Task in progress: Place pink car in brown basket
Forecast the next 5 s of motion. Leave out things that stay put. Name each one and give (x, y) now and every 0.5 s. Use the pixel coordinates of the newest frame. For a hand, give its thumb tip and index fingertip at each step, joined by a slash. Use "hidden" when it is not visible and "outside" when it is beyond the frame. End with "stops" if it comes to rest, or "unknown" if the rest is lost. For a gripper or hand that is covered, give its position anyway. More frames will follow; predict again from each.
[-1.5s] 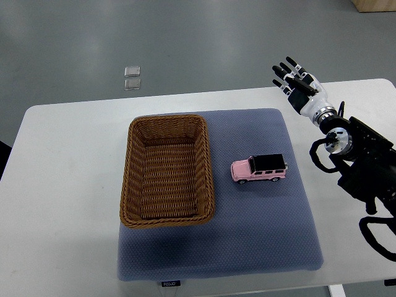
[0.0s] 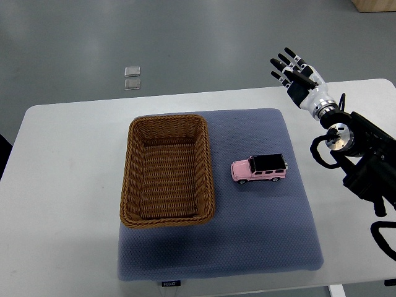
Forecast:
pink toy car: (259, 168) (259, 168) (259, 168) (259, 168) (259, 168) (257, 170) (258, 162) (259, 154) (258, 128) (210, 116) (180, 146)
white and black robot hand: (285, 72)/(286, 49) (247, 87)/(248, 50) (273, 144)/(248, 111) (284, 169)/(255, 137) (278, 176)/(255, 149) (274, 179)/(255, 153) (275, 170)/(256, 144) (276, 160)/(257, 136) (277, 133)/(259, 109) (233, 120)/(212, 95) (200, 150)/(181, 125)

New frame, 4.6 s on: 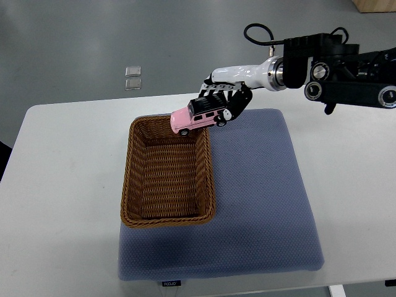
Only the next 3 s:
pink toy car: (199, 115) (176, 153) (162, 178) stops
white and black robot hand: (222, 119)/(201, 93) (195, 157)/(176, 132) (177, 178)/(157, 155) (177, 152)/(155, 130) (196, 92)/(191, 64) (251, 83)/(248, 64) (295, 77)/(293, 64)

